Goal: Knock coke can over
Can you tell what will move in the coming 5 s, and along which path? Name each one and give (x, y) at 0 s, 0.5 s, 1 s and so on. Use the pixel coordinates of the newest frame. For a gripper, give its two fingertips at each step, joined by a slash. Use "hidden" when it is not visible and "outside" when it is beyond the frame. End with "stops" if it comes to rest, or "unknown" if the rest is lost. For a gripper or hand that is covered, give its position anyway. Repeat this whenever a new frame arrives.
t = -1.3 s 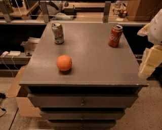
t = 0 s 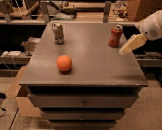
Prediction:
red coke can: (115, 36) (115, 36) (115, 36) (115, 36) (115, 36) (115, 36) (115, 36) (115, 36) (113, 35) (113, 34) (112, 32)
robot gripper: (121, 52)/(135, 25) (119, 52)/(134, 25) (116, 50)/(132, 25) (113, 47)/(131, 27) (109, 45)/(128, 28) (108, 43)/(125, 30) (107, 41)/(120, 30) (108, 37)/(114, 31) (108, 36)/(111, 32) (108, 36)/(110, 31) (108, 36)/(110, 30)

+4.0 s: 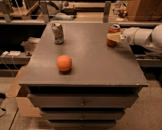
red coke can: (113, 35) (113, 34) (112, 32) (111, 34) (109, 39) (108, 42) (108, 42) (108, 42) (109, 44) (110, 46) (109, 45)
robot gripper: (108, 36)/(111, 32) (108, 36)/(110, 31) (108, 36)/(110, 30) (108, 39)/(108, 32) (107, 45)/(106, 37) (107, 48)/(105, 39) (108, 49)/(104, 40) (108, 49)/(104, 40) (110, 50)/(104, 37) (114, 52)/(103, 32) (116, 53)/(105, 31)

